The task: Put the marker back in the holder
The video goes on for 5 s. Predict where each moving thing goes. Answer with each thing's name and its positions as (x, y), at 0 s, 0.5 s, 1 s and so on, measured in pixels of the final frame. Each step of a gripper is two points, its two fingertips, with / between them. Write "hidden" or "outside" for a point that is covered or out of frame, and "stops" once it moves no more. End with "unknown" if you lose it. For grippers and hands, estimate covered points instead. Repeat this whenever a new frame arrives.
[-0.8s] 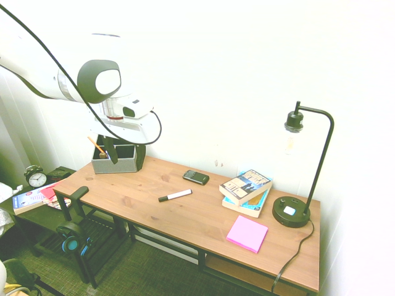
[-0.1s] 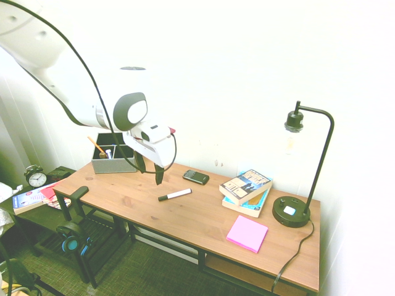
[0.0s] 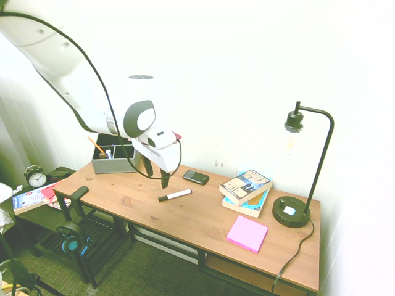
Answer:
white marker with black cap: (175, 195) (175, 195) (175, 195) (171, 191) (168, 186) (141, 150) (118, 137) (115, 142) (118, 150) (120, 157) (120, 158)
gripper: (167, 187)/(155, 176) (176, 198)/(166, 185) (176, 199)/(168, 189) (175, 198)/(170, 192) (169, 191)/(169, 190) (135, 145)/(135, 143) (115, 135)/(114, 133) (108, 151)/(108, 150) (115, 153)/(114, 152) (116, 157)/(115, 150) (124, 158)/(116, 147)

